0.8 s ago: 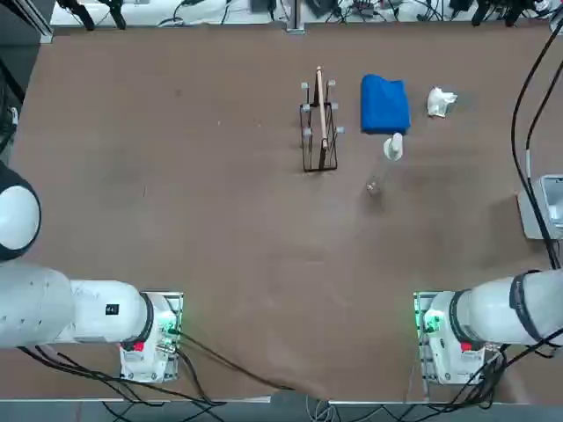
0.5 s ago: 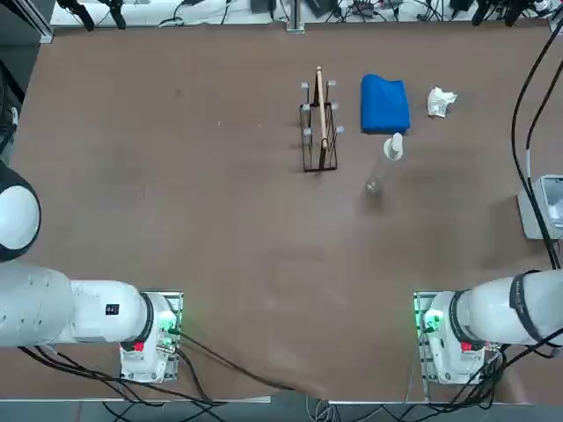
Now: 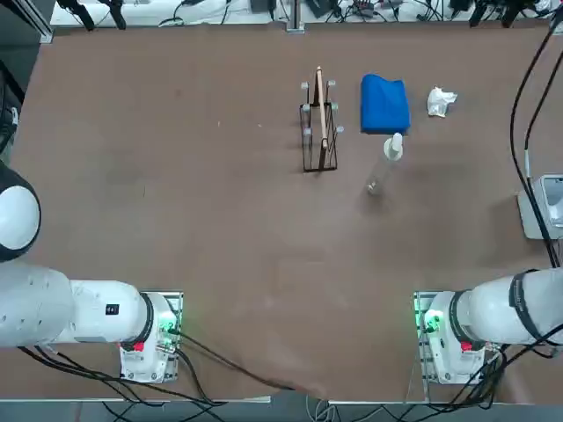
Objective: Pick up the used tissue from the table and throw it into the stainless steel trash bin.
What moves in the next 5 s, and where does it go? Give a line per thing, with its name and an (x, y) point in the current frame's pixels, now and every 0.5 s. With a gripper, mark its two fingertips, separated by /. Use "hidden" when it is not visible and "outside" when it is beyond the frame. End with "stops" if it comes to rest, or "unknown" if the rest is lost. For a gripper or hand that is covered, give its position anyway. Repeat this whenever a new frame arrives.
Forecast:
crumpled white tissue: (441, 102) (441, 102) (441, 102) (441, 102) (441, 102) (441, 102) (440, 102) (443, 102) (460, 97) (515, 111) (543, 119)
right gripper: (472, 26)/(505, 26) (457, 43)/(486, 42) (441, 60)/(467, 59) (426, 77)/(449, 75) (425, 91)/(447, 89) (424, 98)/(446, 96) (427, 103)/(442, 101) (434, 101)/(443, 99) (451, 91)/(459, 90) (504, 105)/(513, 103) (530, 112)/(539, 109)

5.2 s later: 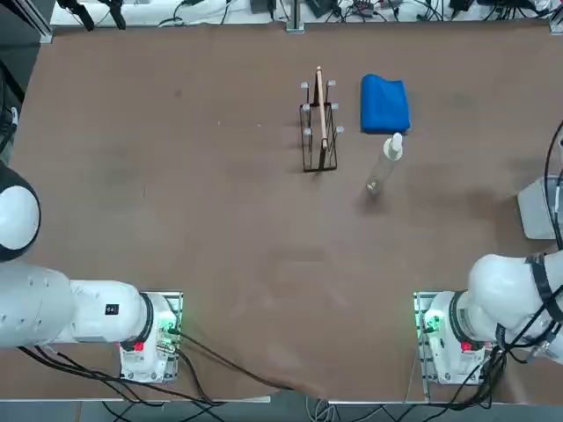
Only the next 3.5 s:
right gripper: outside outside outside outside (540, 59)/(561, 63) (518, 49)/(543, 51) (489, 36)/(516, 35) (459, 23)/(489, 19)

